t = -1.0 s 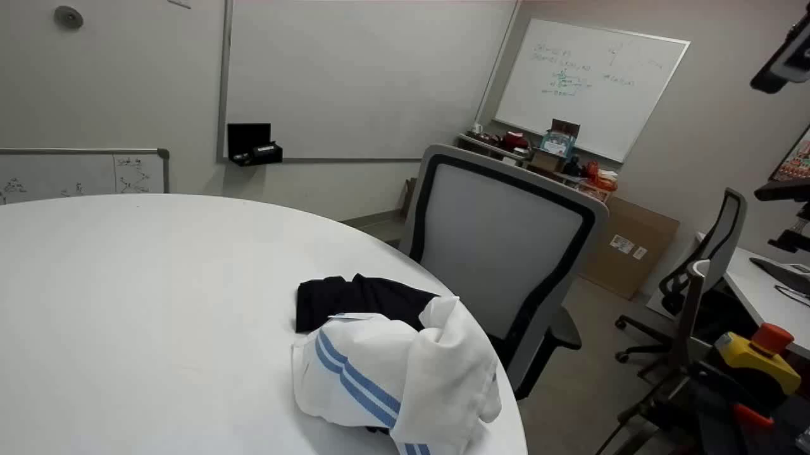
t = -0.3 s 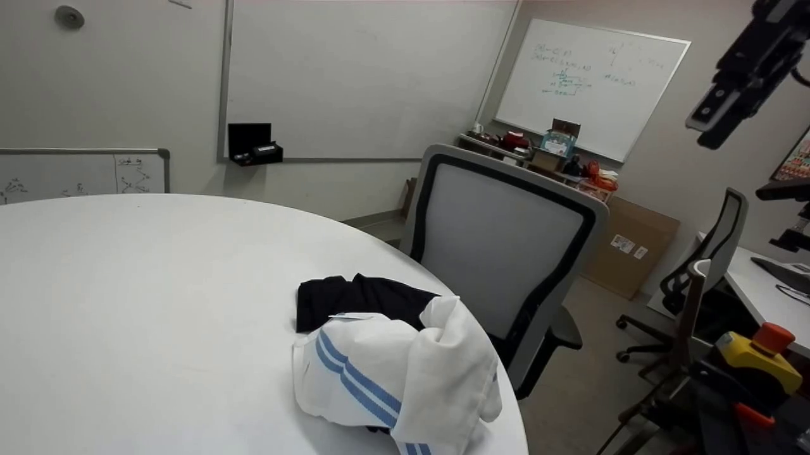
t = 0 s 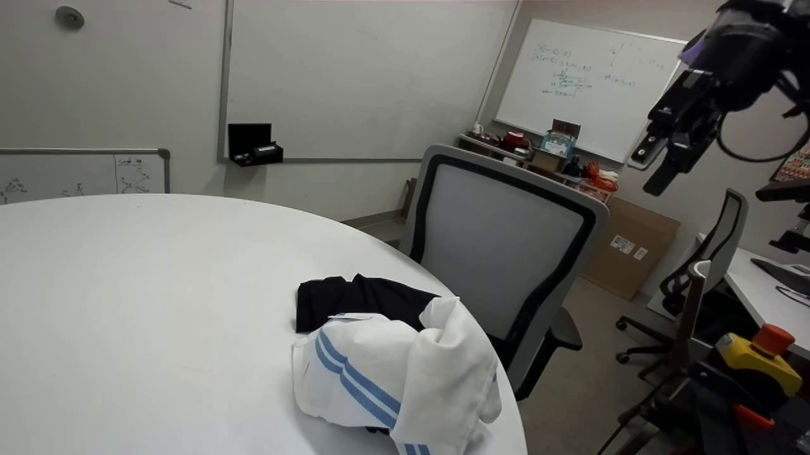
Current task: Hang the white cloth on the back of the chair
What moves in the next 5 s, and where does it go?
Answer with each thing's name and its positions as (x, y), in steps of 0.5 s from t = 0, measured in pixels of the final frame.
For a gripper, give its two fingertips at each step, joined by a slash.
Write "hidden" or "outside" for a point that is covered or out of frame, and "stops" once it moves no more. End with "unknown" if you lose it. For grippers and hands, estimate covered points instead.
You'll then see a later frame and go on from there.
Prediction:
white cloth with blue stripes: (402, 377) (402, 377) (402, 377) (402, 377) (402, 377) (402, 377) (402, 377) (403, 374) (410, 357) (441, 303) (508, 236)
gripper: (648, 192)/(634, 170) (570, 235)/(552, 206) (497, 262)/(470, 240) (458, 286)/(427, 269) (443, 300)/(407, 285) (438, 307)/(406, 294) (428, 317)/(418, 314) (423, 312)/(421, 312) (439, 270)/(438, 269) (509, 175)/(509, 174) (615, 11)/(616, 8)

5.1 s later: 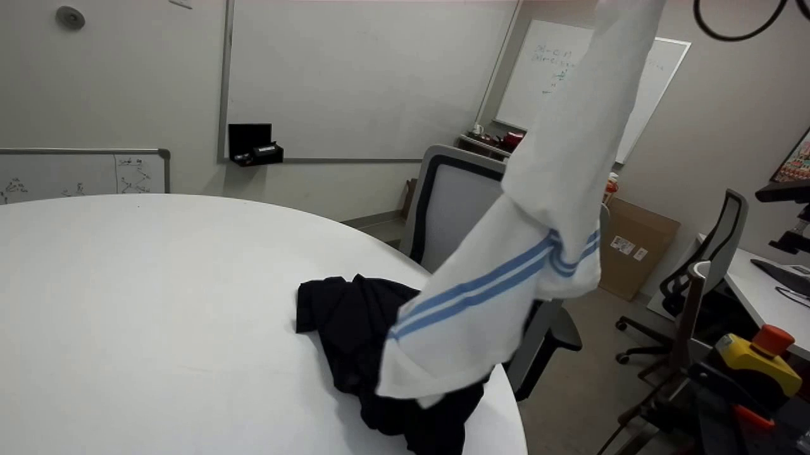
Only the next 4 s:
white cloth with blue stripes: (521, 225) (581, 173) (564, 109) (561, 123) (547, 138) (538, 147) (533, 163) (523, 188) (516, 211)
gripper: outside outside outside outside outside (597, 9)/(597, 7) (597, 27)/(596, 26) (564, 86)/(557, 74) (554, 101)/(537, 72)

